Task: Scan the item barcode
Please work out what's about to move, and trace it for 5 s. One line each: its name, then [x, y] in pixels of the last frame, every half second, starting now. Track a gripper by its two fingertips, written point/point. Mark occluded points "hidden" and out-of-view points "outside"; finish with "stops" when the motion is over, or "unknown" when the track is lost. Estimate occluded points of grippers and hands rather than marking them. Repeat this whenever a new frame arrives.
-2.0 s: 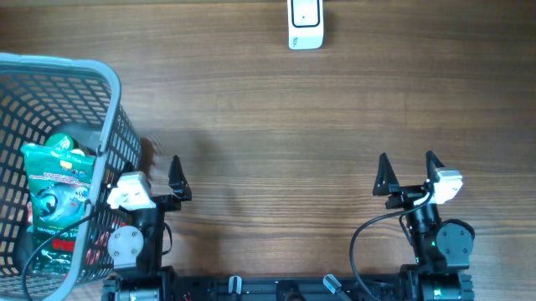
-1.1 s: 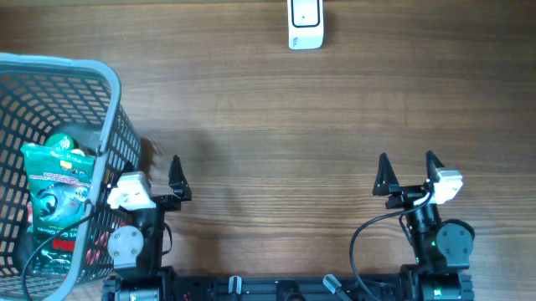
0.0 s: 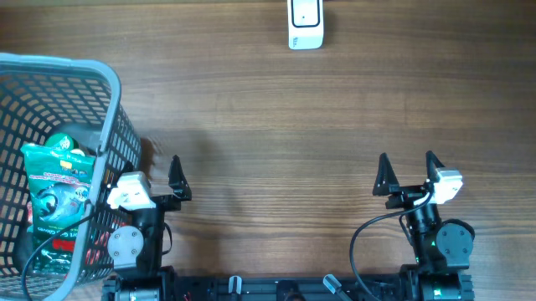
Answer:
green 3M gloves packet: [57, 209] [57, 209] [57, 209] hidden [57, 209] [57, 209] [57, 209] [57, 209] [56, 208] [55, 207] [41, 180]
robot's left gripper: [131, 163]/[174, 157] [151, 156]/[193, 161] [150, 142]/[195, 160] [133, 97]/[176, 96] [101, 98]/[143, 73] [1, 135]/[34, 83] [14, 168]/[32, 119] [39, 171]/[58, 128] [55, 171]/[64, 151] [60, 164]/[60, 164] [13, 148]/[13, 148]

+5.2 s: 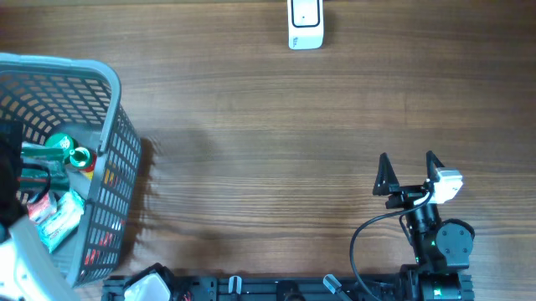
green 3M gloves packet: [35, 170] [42, 112] [95, 88] [144, 107] [167, 118] [194, 125] [195, 136] [230, 136] [249, 158] [257, 157] [254, 152]
robot's left gripper: outside outside [78, 78]/[78, 78] [134, 119]/[134, 119] [161, 104]/[161, 104] [205, 113]/[205, 113] [208, 121]/[208, 121] [266, 131]/[267, 131] [278, 183]/[278, 183] [288, 180]/[295, 192] [272, 172]/[290, 208]

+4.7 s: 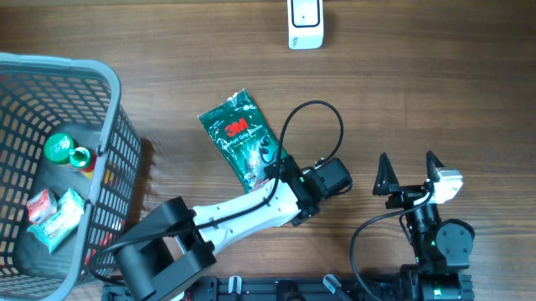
red sauce bottle with yellow label: [85, 162] [85, 162] [85, 162] [85, 162] [85, 162] [85, 162] [85, 162] [82, 156] [64, 124] [101, 97] [193, 90]
robot's left gripper: [280, 167]/[299, 202] [266, 170]/[286, 205] [243, 122]/[282, 152] [83, 79]/[151, 70] [19, 121]/[51, 81] [58, 161]/[83, 121] [67, 172]/[92, 133] [83, 166]/[91, 153] [36, 130]/[46, 113] [35, 108]/[45, 91] [181, 85]/[196, 77]

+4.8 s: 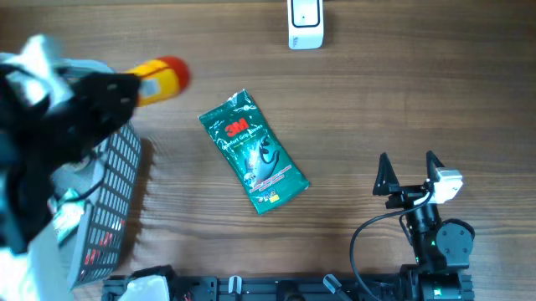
red sauce bottle with yellow label: [147, 84] [261, 99] [299, 130] [304, 145] stops
robot's left gripper: [111, 96]/[123, 84] [254, 86]/[270, 82] [301, 115]/[315, 119] [300, 129]/[313, 138] [297, 132]/[312, 143] [288, 124]/[322, 148] [197, 60]/[251, 78] [7, 130]/[44, 83] [21, 160]/[46, 117] [54, 165]/[80, 130] [51, 161]/[76, 126]

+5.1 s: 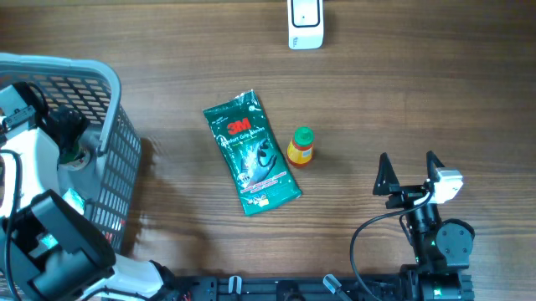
green 3M gloves packet: [251, 153] [251, 153] [251, 153] [251, 153] [251, 153] [251, 153] [251, 153] [251, 153] [249, 155] [241, 162] [236, 166]
jar with green lid: [66, 152] [70, 153] [58, 142] [49, 109] [153, 85] hidden hidden hidden [271, 125] [267, 127] [265, 129]
robot's left gripper: [51, 160]/[76, 126] [62, 164]/[80, 140] [42, 157]/[60, 129] [32, 128]/[50, 98] [144, 83]/[166, 70] [225, 93]/[253, 85] [236, 109]/[263, 103] [260, 107]/[288, 106] [269, 111]/[296, 111] [249, 127]/[286, 129] [238, 109]/[281, 111]

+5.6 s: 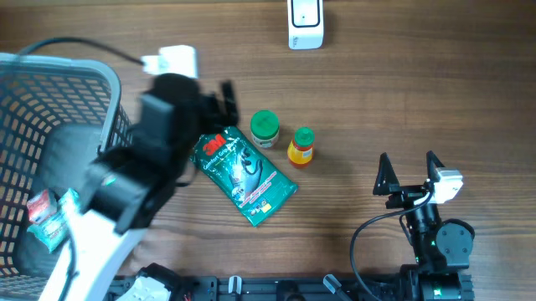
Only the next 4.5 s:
small red and white packet: [41, 206] hidden hidden hidden hidden hidden hidden hidden [46, 101] [145, 94]
robot's left gripper: [167, 87]/[220, 79] [9, 169]/[31, 113] [34, 205]/[29, 155] [52, 220]/[38, 178] [57, 225]/[41, 190] [59, 219]/[49, 197] [53, 218]/[53, 218] [41, 188]/[41, 187] [44, 105]/[44, 104] [132, 100]/[133, 100]

